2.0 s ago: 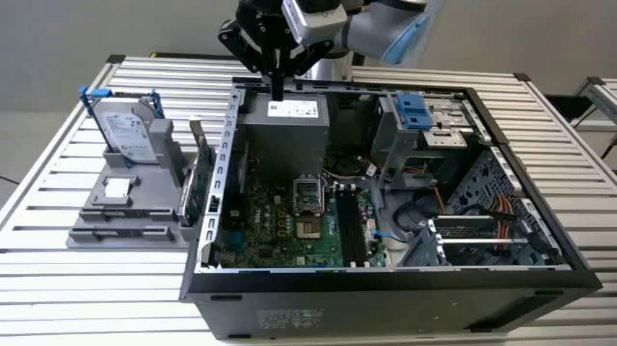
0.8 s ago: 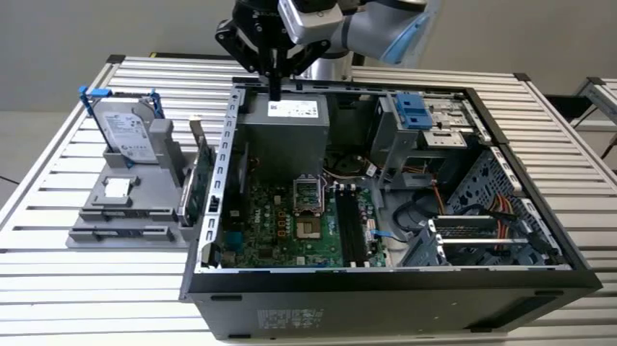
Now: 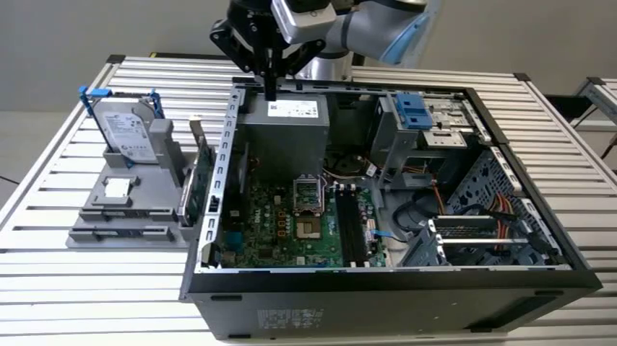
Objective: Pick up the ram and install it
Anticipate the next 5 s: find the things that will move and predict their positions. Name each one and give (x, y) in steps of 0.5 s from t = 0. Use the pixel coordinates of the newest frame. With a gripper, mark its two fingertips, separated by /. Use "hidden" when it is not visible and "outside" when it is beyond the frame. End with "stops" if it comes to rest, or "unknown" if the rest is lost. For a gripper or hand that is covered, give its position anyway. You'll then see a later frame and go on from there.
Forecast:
gripper: (272, 96)/(272, 96) (270, 96)/(270, 96) (267, 96)/(267, 96) (265, 96)/(265, 96) (263, 96)/(263, 96) (260, 96)/(260, 96) (258, 96)/(258, 96) (255, 96)/(255, 96) (253, 96)/(253, 96) stops

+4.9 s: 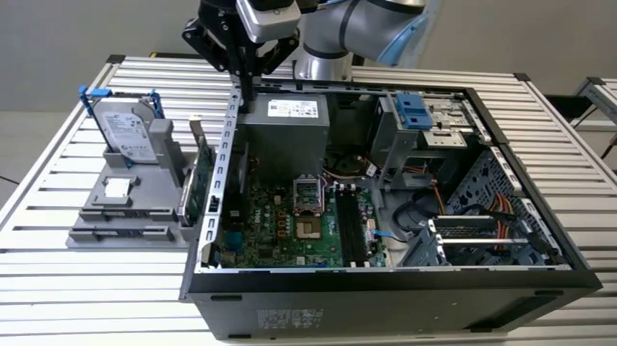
gripper: (250, 96)/(250, 96) (248, 96)/(248, 96) (246, 96)/(246, 96) (244, 95)/(244, 95) (242, 95)/(242, 95) (240, 95)/(240, 95) (239, 95)/(239, 95) (237, 95)/(237, 95) (235, 95)/(235, 95) (232, 95)/(232, 95) (230, 95)/(230, 95)

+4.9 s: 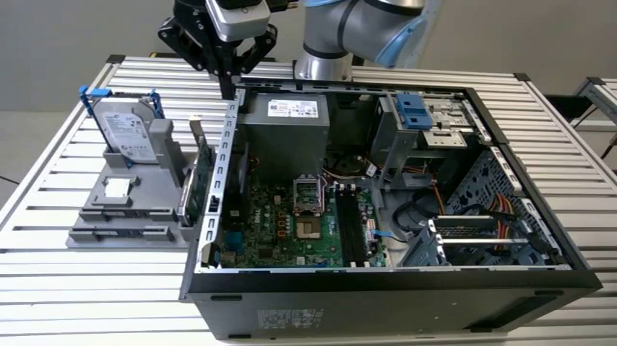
gripper: (230, 95)/(230, 95) (227, 95)/(227, 95) (224, 95)/(224, 95) (221, 95)/(221, 95) (218, 95)/(218, 95) (215, 95)/(215, 95) (212, 95)/(212, 95) (208, 94)/(208, 94) (205, 94)/(205, 94) (201, 94)/(201, 94) (197, 94)/(197, 94)

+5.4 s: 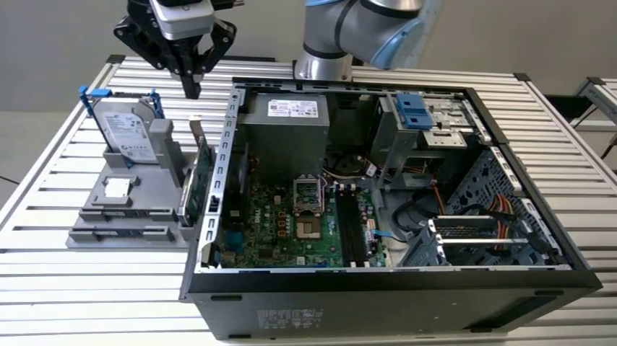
gripper: (195, 94)/(195, 94) (191, 94)/(191, 94) (187, 94)/(187, 94) (185, 94)/(185, 94) (184, 94)/(184, 94) (183, 94)/(183, 94) (178, 94)/(178, 94) (170, 93)/(170, 93) (163, 93)/(163, 93) (156, 93)/(156, 93) (147, 92)/(147, 92)

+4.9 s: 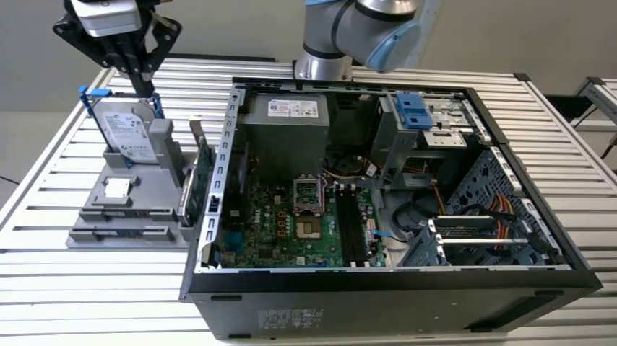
gripper: (148, 92)/(148, 92) (141, 92)/(141, 92) (134, 92)/(134, 92) (126, 92)/(126, 92) (120, 91)/(120, 91) (113, 91)/(113, 91) (107, 91)/(107, 91) (102, 91)/(102, 91) stops

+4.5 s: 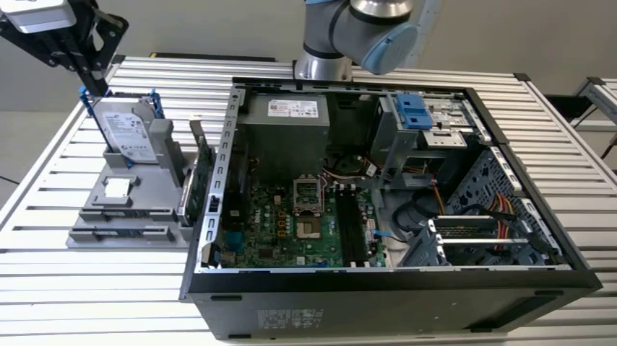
gripper: (100, 91)/(100, 91) (100, 92)/(100, 92) (99, 94)/(99, 94) (98, 96)/(98, 96) (97, 98)/(97, 98) (96, 100)/(96, 100) (95, 103)/(95, 103) (94, 105)/(94, 105) (93, 107)/(93, 107) stops

